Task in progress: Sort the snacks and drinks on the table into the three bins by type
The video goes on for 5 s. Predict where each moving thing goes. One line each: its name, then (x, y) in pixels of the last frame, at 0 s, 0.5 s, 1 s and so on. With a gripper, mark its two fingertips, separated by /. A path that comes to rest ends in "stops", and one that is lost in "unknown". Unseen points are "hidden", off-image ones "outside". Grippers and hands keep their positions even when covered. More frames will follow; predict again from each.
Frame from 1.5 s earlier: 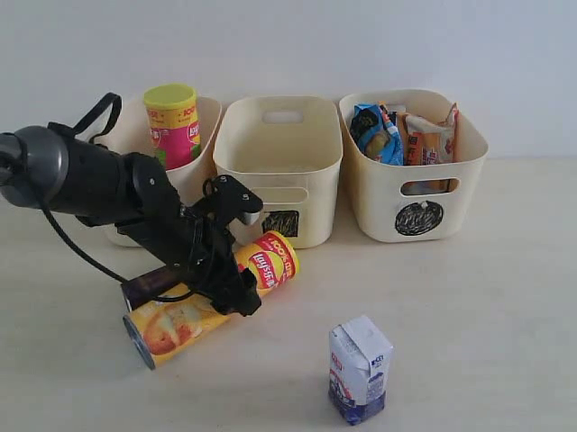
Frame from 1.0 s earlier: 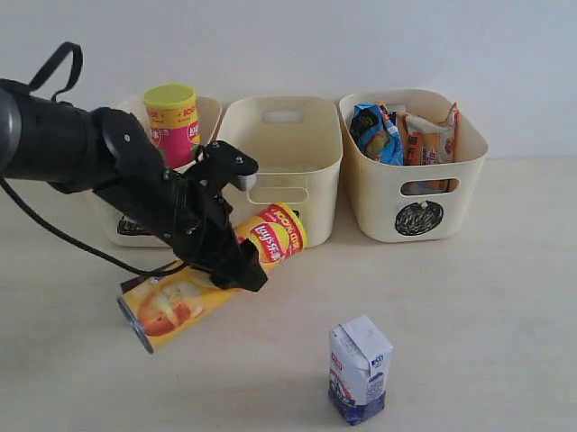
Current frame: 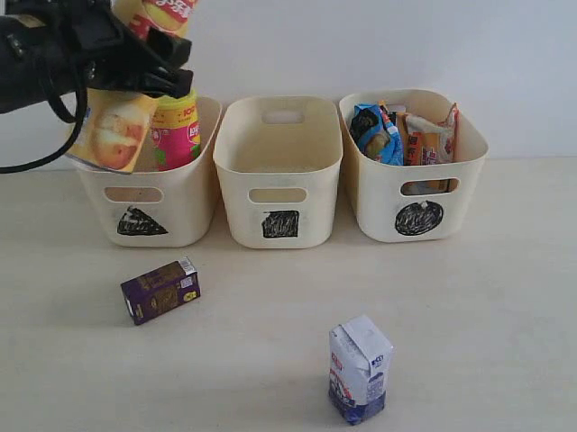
yellow Lay's chip can: (140, 69) (120, 58) (100, 47) (110, 72) (121, 134) (122, 152) (124, 153) (126, 154) stops
robot's left gripper: (125, 25)/(183, 50) outside/(109, 4) (63, 10)/(117, 10) (92, 41)/(142, 46) (90, 47)/(147, 52) (82, 26)/(142, 30) (101, 19)/(129, 27) (113, 41)/(116, 42) (110, 156)/(112, 159) (142, 215)/(170, 259) (155, 262)/(180, 300)

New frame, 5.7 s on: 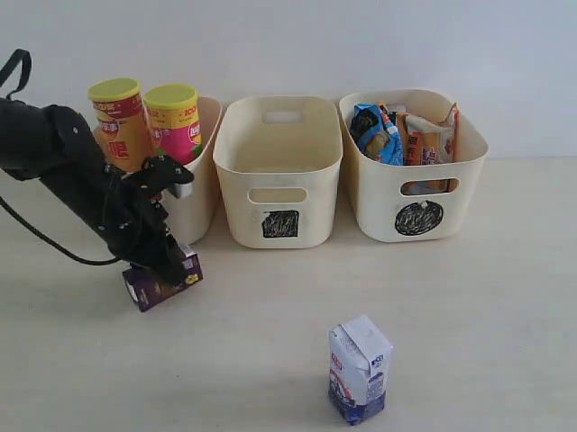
purple drink box: (163, 277) (232, 215) (256, 149) (275, 140) (287, 190) (297, 198) (297, 198) hidden hidden hidden hidden
robot's left gripper: (172, 269)/(181, 280) (241, 207)/(252, 218) (266, 105)/(281, 115) (280, 104)/(295, 111) (263, 95)/(309, 118) (288, 93)/(297, 100) (283, 137)/(285, 139) (316, 258)/(317, 260) (331, 309)/(332, 313) (344, 286)/(365, 326) (351, 296)/(401, 375)

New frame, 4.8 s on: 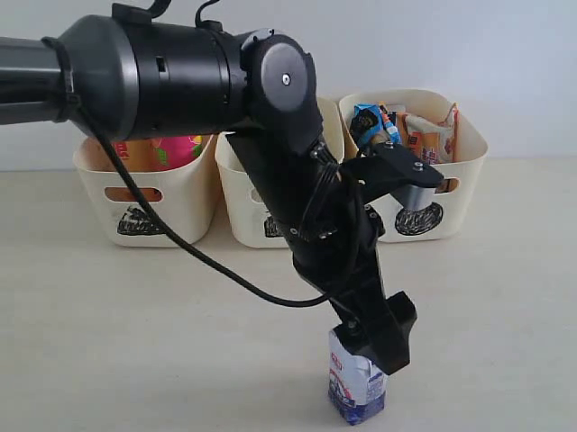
white and blue milk carton: (360, 370) (360, 370) (360, 370) (354, 360) (364, 294) (336, 157) (296, 102) (276, 128) (270, 194) stops
robot's left gripper: (353, 288)/(400, 369) (348, 313)/(397, 392) (348, 322)/(394, 401) (342, 334)/(381, 407) (358, 320)/(378, 360) (345, 123)/(371, 159) (270, 49)/(300, 74) (268, 106)/(296, 128) (254, 92)/(297, 125) (228, 135)/(230, 137) (173, 164)/(176, 166)

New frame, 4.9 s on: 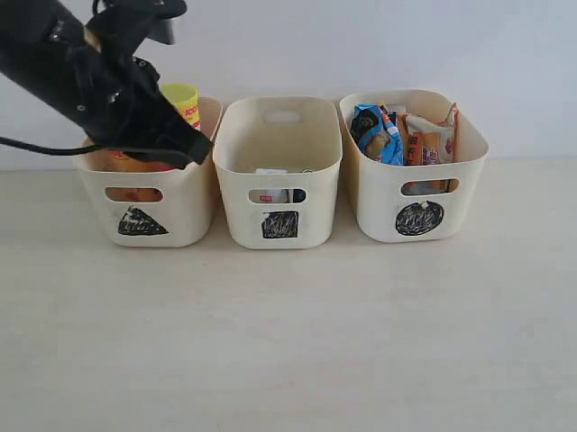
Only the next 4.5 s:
robot's left gripper: (182, 160)/(185, 162) (135, 206)/(138, 208) (86, 201)/(89, 203) outside outside outside outside outside stops

